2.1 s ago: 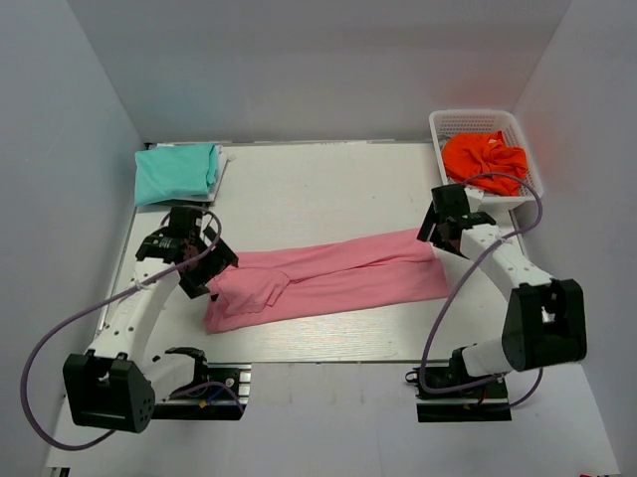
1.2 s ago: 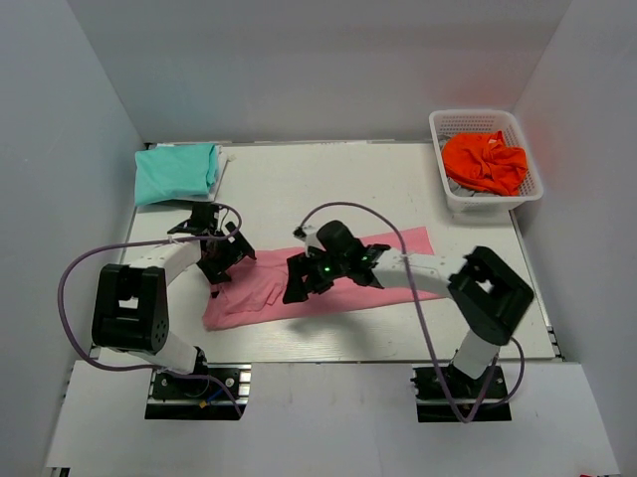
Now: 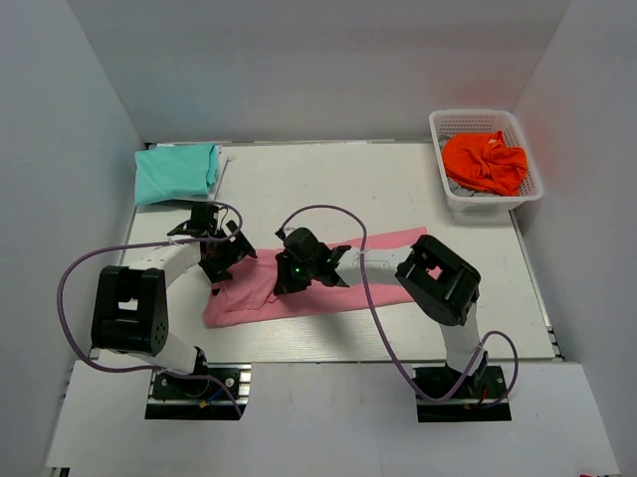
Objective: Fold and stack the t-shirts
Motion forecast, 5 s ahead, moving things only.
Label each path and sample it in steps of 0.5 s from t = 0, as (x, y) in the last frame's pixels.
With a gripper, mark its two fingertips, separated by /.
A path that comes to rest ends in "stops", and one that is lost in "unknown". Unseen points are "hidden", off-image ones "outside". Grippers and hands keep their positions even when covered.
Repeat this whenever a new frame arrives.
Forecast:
pink t-shirt: (322, 278) (322, 278) (323, 277) (323, 277) (324, 276) (323, 269) (309, 250) (300, 239) stops
robot's left gripper: (232, 275)/(255, 257) (231, 275)/(254, 256) (231, 273)/(254, 255) (233, 268)/(257, 250) (249, 287)/(273, 270) (248, 253)/(272, 236) (273, 177)/(295, 163) (305, 164)/(325, 155) (313, 133)/(336, 126) (263, 260)/(289, 250) (252, 332)/(277, 318)
robot's right gripper: (274, 292)/(274, 292) (288, 300)/(288, 300) (294, 297)/(302, 294) (307, 260)/(337, 254) (376, 239)/(406, 242) (382, 243)/(408, 251) (322, 306)/(348, 303) (302, 355)/(322, 339) (297, 330)/(317, 313) (322, 323)/(347, 314) (327, 326)/(351, 322)

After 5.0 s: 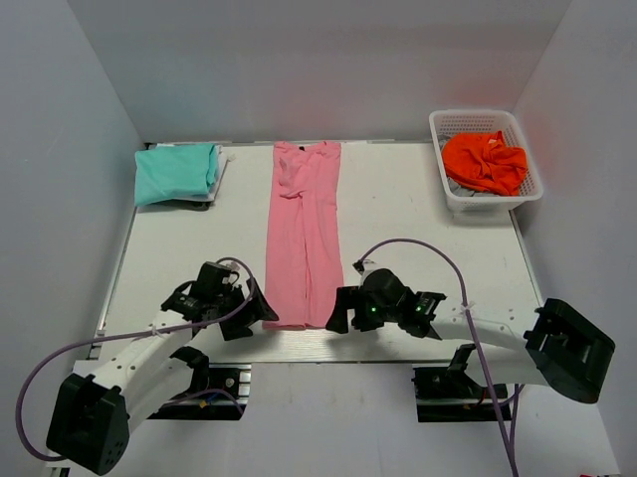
pink t-shirt: (303, 236) (303, 236) (303, 236) (304, 233) (304, 214) (304, 206) (304, 200) stops
robot's left gripper: (253, 332)/(277, 318) (265, 324)/(272, 319) (271, 322)/(271, 322) (277, 309)/(277, 309) (284, 252)/(284, 252) (280, 207)/(280, 207) (278, 193)/(278, 193) (267, 191)/(286, 177) (257, 216)/(279, 201) (246, 274)/(269, 259) (246, 273)/(269, 258)
robot's right gripper: (326, 326)/(350, 322) (318, 323)/(338, 322) (333, 319)/(341, 319) (334, 309)/(334, 309) (328, 261)/(328, 261) (331, 213)/(331, 213) (326, 197)/(326, 197) (317, 185)/(335, 185) (309, 203)/(329, 200) (276, 214)/(293, 213) (285, 205)/(300, 205)

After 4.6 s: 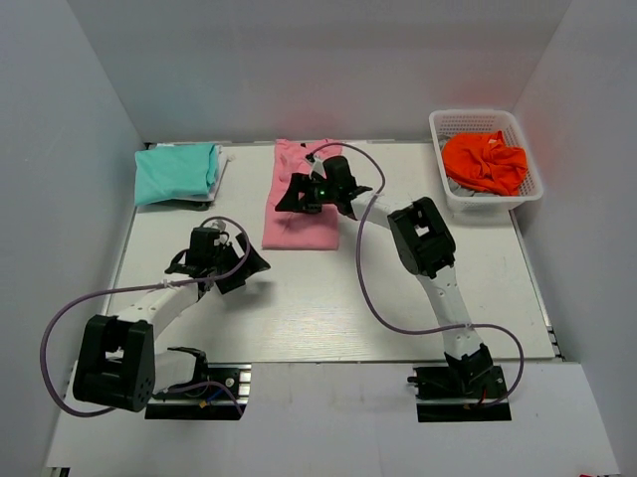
pink t-shirt: (304, 196) (305, 196) (307, 196) (307, 196) (307, 196) (307, 202) (308, 224) (310, 246) (311, 253) (310, 250) (309, 245)
robot's left gripper: (246, 281)/(269, 266) (247, 262)/(270, 247) (263, 243)/(272, 237) (273, 243)/(276, 241) (270, 246)/(277, 242) (275, 247)/(275, 247) (278, 272)/(278, 272) (273, 278)/(273, 278) (267, 264)/(267, 264) (264, 239)/(264, 239) (265, 216)/(265, 216)
robot's right gripper: (277, 208)/(293, 209) (289, 196)/(305, 193) (327, 230)/(348, 232) (329, 238)/(348, 243) (334, 243)/(342, 245) (339, 249)/(339, 249) (350, 268)/(350, 268) (363, 276)/(363, 276) (359, 253)/(359, 253) (353, 224)/(353, 224) (349, 207)/(349, 207)

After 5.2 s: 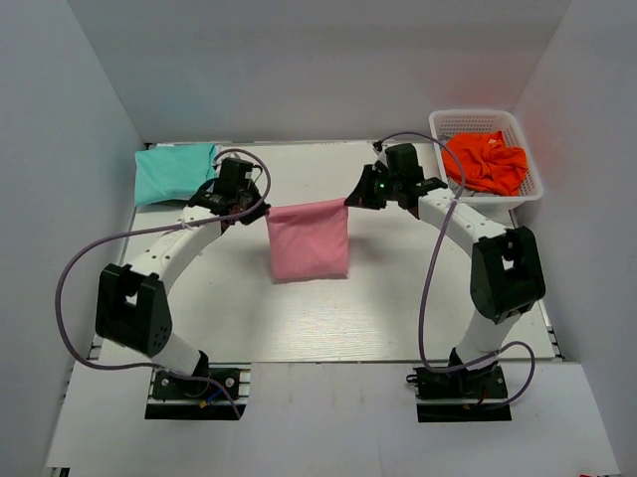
pink t-shirt: (309, 241) (307, 238) (307, 239) (307, 239) (307, 239) (293, 233) (270, 208) (232, 173) (202, 148) (184, 140) (173, 148)
robot's left gripper: (266, 210)/(266, 210) (266, 208)/(266, 208) (255, 205)/(280, 190) (257, 245)/(283, 233) (272, 241)/(285, 237) (273, 230)/(273, 230) (247, 191)/(247, 191) (217, 144)/(217, 144) (194, 127)/(194, 127) (175, 118)/(175, 118) (163, 129)/(163, 129)
robot's right gripper: (346, 202)/(346, 202) (340, 199)/(340, 199) (331, 195)/(351, 202) (336, 225)/(356, 229) (351, 227)/(374, 231) (373, 240)/(399, 246) (381, 248)/(407, 257) (388, 254)/(414, 263) (393, 248)/(419, 257) (391, 249)/(417, 259) (389, 244)/(415, 253)

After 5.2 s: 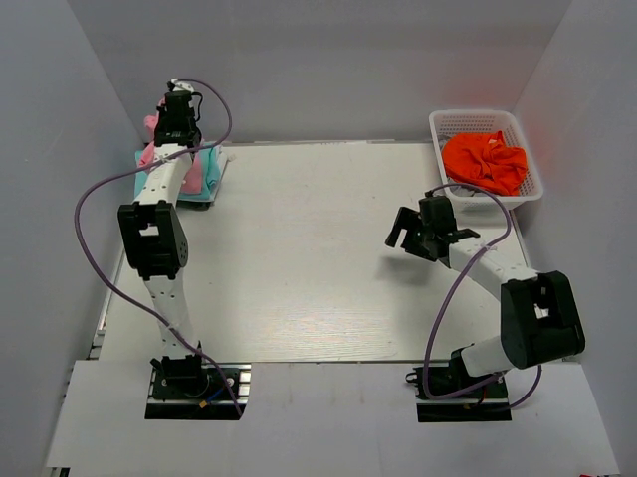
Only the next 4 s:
pink t-shirt: (170, 155) (160, 168) (156, 173) (156, 172) (157, 171) (157, 170) (162, 168) (167, 166) (167, 166)
robot's left gripper: (159, 136)/(159, 136) (133, 136)/(163, 141) (148, 143)/(178, 145) (162, 160)/(191, 165) (167, 166)/(178, 167) (169, 159)/(169, 159) (181, 150)/(181, 150) (187, 163)/(215, 169) (218, 162)/(249, 158)

